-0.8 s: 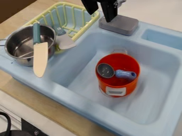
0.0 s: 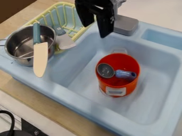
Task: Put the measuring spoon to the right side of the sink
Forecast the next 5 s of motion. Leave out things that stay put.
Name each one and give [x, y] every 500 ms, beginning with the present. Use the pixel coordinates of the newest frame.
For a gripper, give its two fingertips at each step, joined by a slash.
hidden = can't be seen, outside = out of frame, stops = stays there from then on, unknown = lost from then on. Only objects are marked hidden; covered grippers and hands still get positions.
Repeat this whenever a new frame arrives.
measuring spoon with blue handle: [116, 72] [116, 72] [116, 72] [116, 72] [116, 72] [115, 73] [115, 74] [113, 71] [114, 62] [124, 57] [146, 74]
red pot with gray handles: [117, 74] [117, 74] [117, 74] [117, 74] [117, 74] [117, 74] [116, 75] [114, 75] stops
black robot gripper: [86, 26]/[103, 37] [91, 34]/[106, 49] [100, 43]/[114, 60] [105, 52]/[117, 71] [108, 59]/[119, 78] [111, 65]/[120, 81] [115, 72]/[119, 82] [116, 72]/[118, 79] [117, 63]/[119, 70] [126, 58]/[131, 65] [148, 74]/[157, 83]

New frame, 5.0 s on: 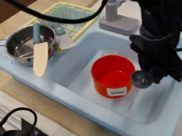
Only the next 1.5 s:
measuring spoon with blue handle: [146, 74] [148, 78] [149, 86] [154, 94]
black robot gripper: [148, 74]/[157, 83] [147, 78]/[158, 85] [145, 83]/[160, 90] [139, 78]/[164, 89]

